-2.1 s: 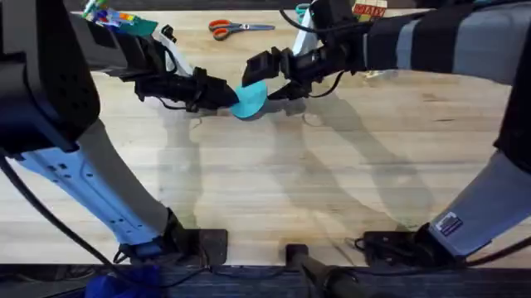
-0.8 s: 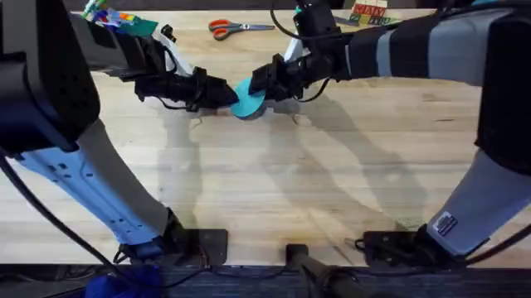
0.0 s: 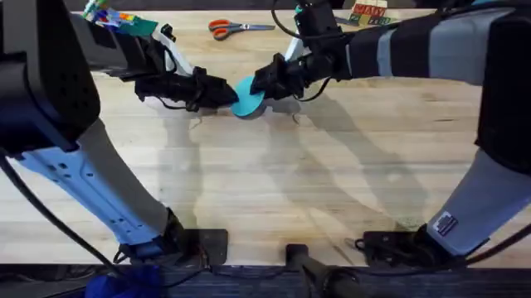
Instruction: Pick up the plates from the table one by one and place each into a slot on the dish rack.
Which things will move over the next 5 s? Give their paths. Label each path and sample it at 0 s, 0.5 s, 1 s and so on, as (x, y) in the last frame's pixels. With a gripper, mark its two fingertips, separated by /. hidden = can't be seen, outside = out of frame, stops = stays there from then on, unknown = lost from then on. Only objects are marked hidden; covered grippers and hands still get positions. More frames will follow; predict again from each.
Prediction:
teal plate: (247, 96) (247, 97) (252, 94) (284, 70) (341, 41) (390, 31) (407, 28) (427, 25) (440, 19) (435, 21) (428, 26)
robot's left gripper: (236, 98)/(236, 98) (232, 105)/(232, 105) (210, 77)/(210, 77) (188, 91)/(188, 91) (173, 105)/(173, 105) (171, 107)/(171, 107) (158, 107)/(183, 107) (146, 108)/(195, 106) stops
robot's right gripper: (254, 92)/(254, 92) (252, 95)/(252, 95) (256, 90)/(256, 90) (286, 63)/(286, 63) (351, 39)/(351, 39) (398, 26)/(398, 26) (419, 22)/(419, 22) (435, 21)/(435, 21) (460, 4)/(460, 4) (440, 18)/(440, 18) (435, 21)/(435, 21)

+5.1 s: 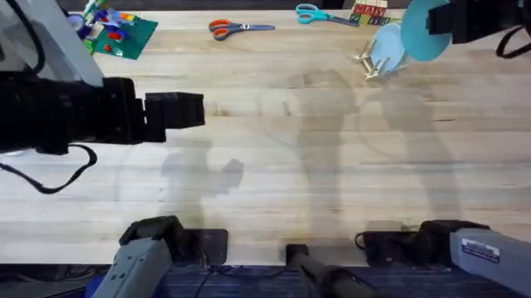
teal plate: (426, 27) (426, 27) (418, 27) (409, 27) (405, 27) (401, 26) (397, 26) (395, 27) (388, 35) (383, 41) (380, 46)
robot's right gripper: (435, 21)/(435, 21) (435, 21)/(435, 21) (433, 22)/(433, 22) (416, 23)/(416, 23) (412, 20)/(412, 20) (404, 26)/(404, 26) (405, 21)/(405, 21) (405, 20)/(405, 20) (392, 31)/(392, 31) (388, 37)/(388, 37) (385, 41)/(385, 41)

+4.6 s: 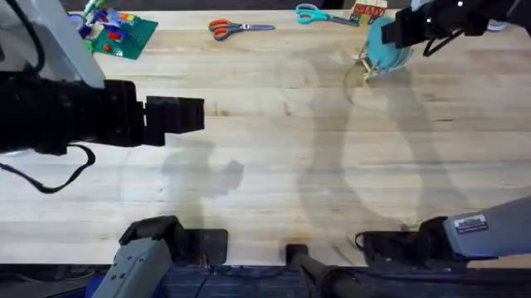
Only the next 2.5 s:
robot's right gripper: (388, 37)/(388, 37) (385, 41)/(385, 41) (383, 41)/(387, 40) (383, 41)/(387, 40) (407, 20)/(413, 18) (429, 16)/(443, 12)

